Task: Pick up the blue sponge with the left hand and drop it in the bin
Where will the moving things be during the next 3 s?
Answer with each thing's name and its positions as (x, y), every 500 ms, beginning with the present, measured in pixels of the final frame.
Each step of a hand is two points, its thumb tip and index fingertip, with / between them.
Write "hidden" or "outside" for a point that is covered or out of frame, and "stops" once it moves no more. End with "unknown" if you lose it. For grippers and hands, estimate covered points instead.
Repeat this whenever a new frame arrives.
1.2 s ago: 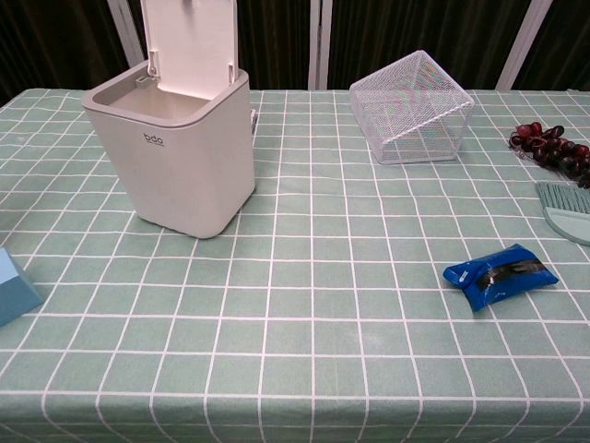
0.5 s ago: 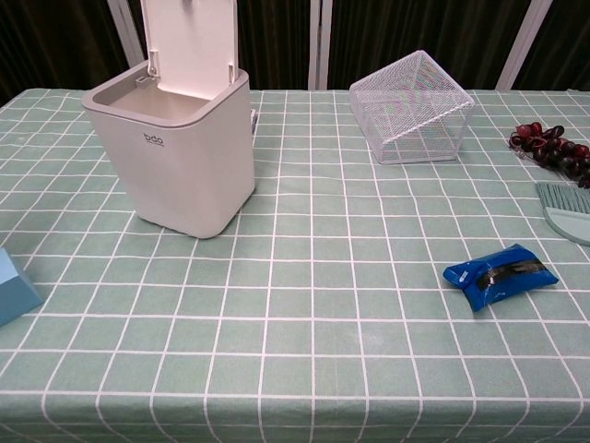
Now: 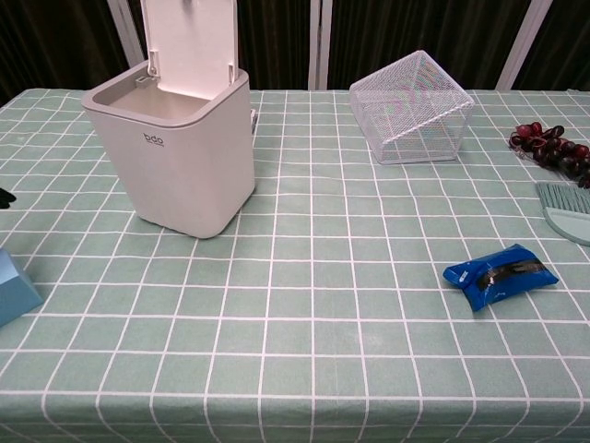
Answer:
blue sponge block: (9, 288) (9, 288) (10, 289) (6, 161) (28, 28) (138, 17) hidden
left hand: (0, 249)/(10, 206) (0, 291)/(29, 242) (1, 315)/(26, 263) (1, 174)/(13, 135) (28, 30)/(29, 4) (134, 29)/(137, 0) (114, 69)/(115, 0)

